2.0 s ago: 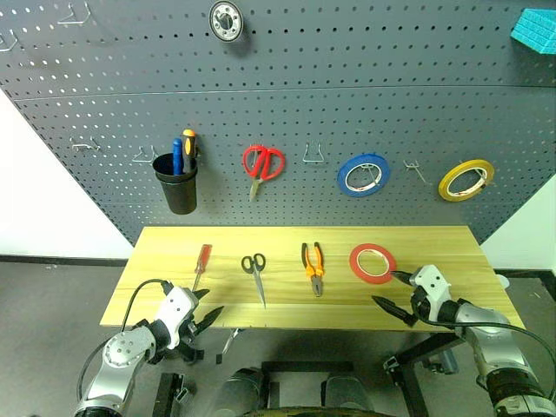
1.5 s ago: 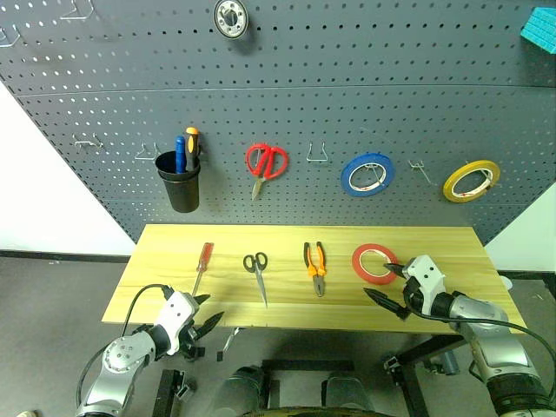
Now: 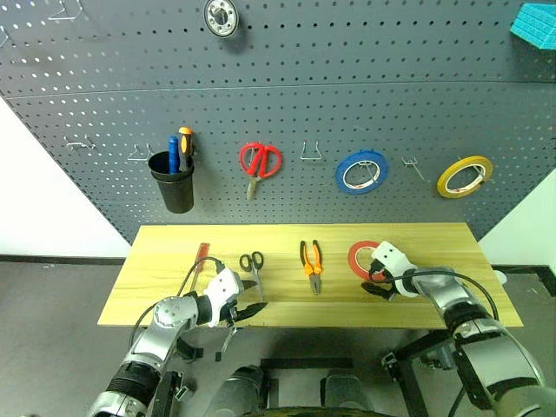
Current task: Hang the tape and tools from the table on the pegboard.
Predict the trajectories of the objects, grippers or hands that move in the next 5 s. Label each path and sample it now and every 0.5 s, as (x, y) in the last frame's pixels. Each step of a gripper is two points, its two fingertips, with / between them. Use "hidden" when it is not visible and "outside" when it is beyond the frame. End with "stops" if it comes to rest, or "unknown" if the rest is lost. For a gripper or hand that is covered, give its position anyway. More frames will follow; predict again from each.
red tape roll: (369, 262) (366, 257) (367, 254) (372, 254) (411, 248) (434, 176) (409, 171) (393, 171) (402, 171) (414, 167) (419, 164)
orange and black pliers: (312, 267) (308, 264) (310, 261) (312, 261) (313, 261) (308, 260) (304, 259) (304, 260) (306, 259) (307, 257) (308, 254)
black-handled scissors: (255, 273) (252, 272) (253, 268) (255, 268) (255, 268) (251, 270) (247, 271) (247, 271) (249, 268) (249, 264) (249, 263)
red-handled screwdriver: (197, 272) (193, 272) (194, 268) (195, 268) (196, 268) (191, 270) (188, 273) (188, 273) (189, 269) (190, 264) (190, 262)
left gripper: (258, 282)/(268, 303) (262, 290)/(271, 312) (266, 297)/(275, 319) (263, 289)/(275, 311) (291, 250)/(306, 271) (300, 217)/(317, 238) (295, 222)/(312, 241) (270, 236)/(286, 253) (235, 263)/(248, 277) (224, 277)/(239, 292) (230, 278)/(244, 294)
right gripper: (372, 265)/(361, 284) (361, 264)/(354, 283) (362, 262)/(355, 281) (365, 264)/(363, 271) (407, 264)/(402, 268) (422, 193)/(416, 204) (402, 192)/(395, 209) (360, 224)/(350, 246) (310, 256)/(299, 271) (299, 244)/(286, 257) (303, 243)/(288, 253)

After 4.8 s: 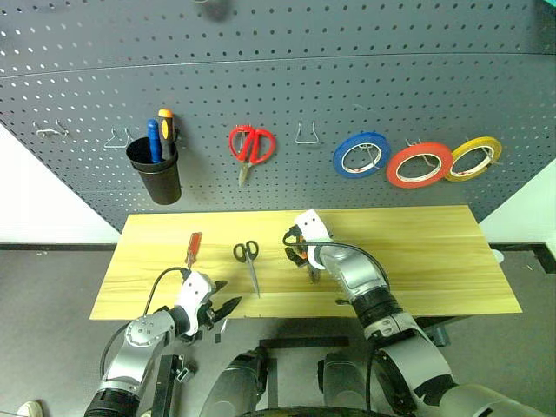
orange and black pliers: (308, 255) (308, 254) (308, 253) (308, 253) (307, 252) (307, 251) (301, 247) (286, 146) (286, 81) (302, 85) (314, 109)
left gripper: (228, 281)/(242, 297) (233, 274)/(247, 289) (234, 274)/(248, 290) (234, 274)/(249, 290) (235, 275)/(250, 290) (235, 275)/(250, 291) (231, 268)/(246, 282) (220, 236)/(239, 248) (216, 221)/(239, 232) (222, 224)/(246, 236) (222, 219)/(246, 231)
right gripper: (300, 240)/(286, 251) (308, 248)/(292, 255) (311, 250)/(294, 254) (313, 251)/(296, 253) (313, 253)/(298, 254) (311, 255)/(300, 256) (307, 252)/(297, 256) (299, 150)/(279, 167) (303, 84)/(275, 106) (318, 85)/(289, 103) (331, 93)/(296, 120)

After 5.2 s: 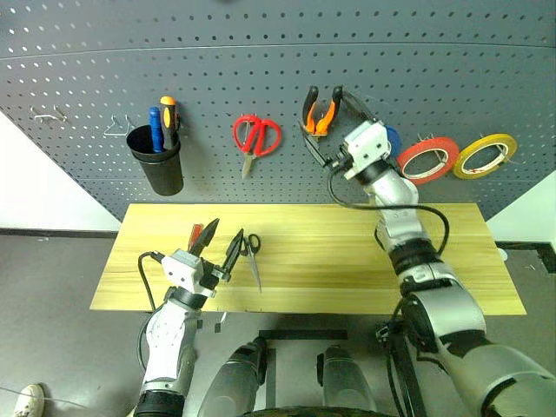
red tape roll: (427, 161) (440, 165) (436, 163) (432, 164) (431, 165) (431, 164) (434, 164) (430, 164) (429, 164) stops
orange and black pliers: (321, 118) (334, 117) (332, 116) (331, 118) (332, 118) (331, 118) (332, 118) (331, 117) (329, 117) (324, 117) (324, 117)
black-handled scissors: (252, 256) (258, 255) (256, 255) (257, 255) (255, 255) (252, 256) (261, 257) (262, 258) (262, 258) (261, 258) (248, 239)
left gripper: (219, 218)/(243, 228) (196, 242)/(223, 244) (236, 249)/(261, 250) (238, 250)/(262, 250) (240, 254)/(260, 254) (248, 253)/(257, 253) (243, 251)/(262, 251) (251, 255)/(271, 256) (255, 257)/(268, 259) (257, 258)/(265, 259) (245, 240)/(253, 242)
right gripper: (341, 89)/(300, 123) (324, 223)/(321, 268) (316, 248)/(315, 290) (316, 248)/(315, 289) (316, 248)/(315, 288) (316, 247)/(315, 288) (316, 246)/(316, 288) (317, 245)/(316, 286) (318, 246)/(317, 287) (319, 249)/(318, 291) (322, 237)/(317, 279)

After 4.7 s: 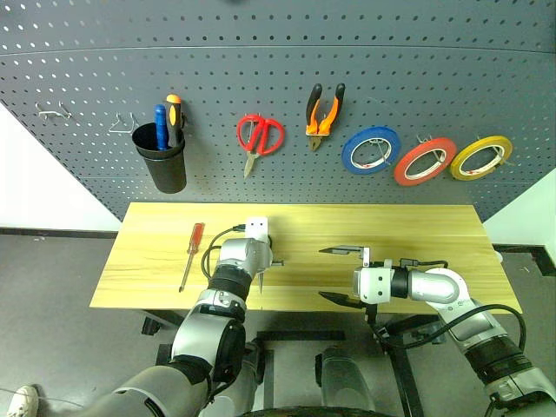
red tape roll: (425, 162) (426, 162) (427, 162) (426, 163) (421, 164) (416, 164) (409, 162) (412, 163) stops
orange and black pliers: (323, 117) (324, 118) (324, 118) (324, 118) (320, 120) (318, 122) (311, 123) (313, 122) stops
black-handled scissors: (261, 258) (240, 227) (219, 196) (208, 167) (232, 151) (240, 154) (244, 163) (242, 162) (240, 160) (240, 159) (246, 158)
left gripper: (257, 258)/(264, 259) (238, 229)/(245, 230) (218, 199)/(226, 202) (208, 172)/(216, 175) (230, 157)/(236, 161) (233, 160)/(243, 165) (222, 182)/(245, 188) (206, 206)/(227, 210) (190, 230)/(209, 232) (180, 249)/(194, 250) (182, 246)/(188, 248)
right gripper: (319, 251)/(318, 292) (323, 227)/(317, 270) (328, 203)/(316, 248) (331, 184)/(315, 230) (329, 183)/(312, 228) (329, 189)/(313, 233) (328, 198)/(313, 242) (331, 217)/(317, 260) (333, 237)/(321, 279) (335, 251)/(324, 293) (331, 226)/(319, 271)

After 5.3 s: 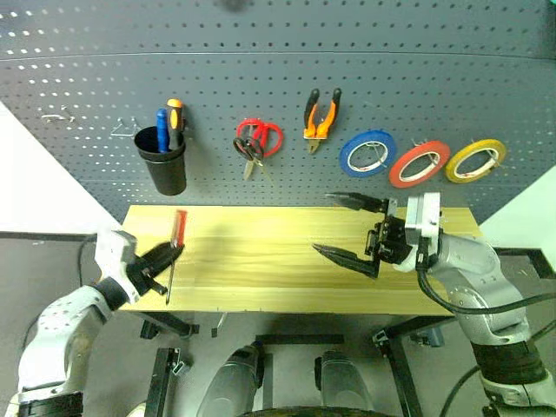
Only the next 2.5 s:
red tape roll: (420, 164) (425, 168) (416, 170) (399, 169) (391, 171) (411, 180)
orange and black pliers: (321, 121) (325, 123) (321, 127) (305, 130) (298, 136) (319, 141)
black-handled scissors: (252, 156) (255, 160) (247, 161) (237, 165) (233, 168) (252, 172)
red-handled screwdriver: (175, 253) (87, 59) (114, 78) (153, 142) (165, 158) (188, 158)
left gripper: (178, 242)/(184, 246) (68, 48)/(89, 44) (96, 53)/(120, 55) (118, 80)/(154, 89) (151, 175)/(180, 195) (173, 264)/(198, 279)
right gripper: (326, 195)/(312, 244) (321, 175)/(308, 224) (323, 170)/(306, 217) (325, 175)/(307, 219) (341, 211)/(325, 249) (383, 258)/(366, 286)

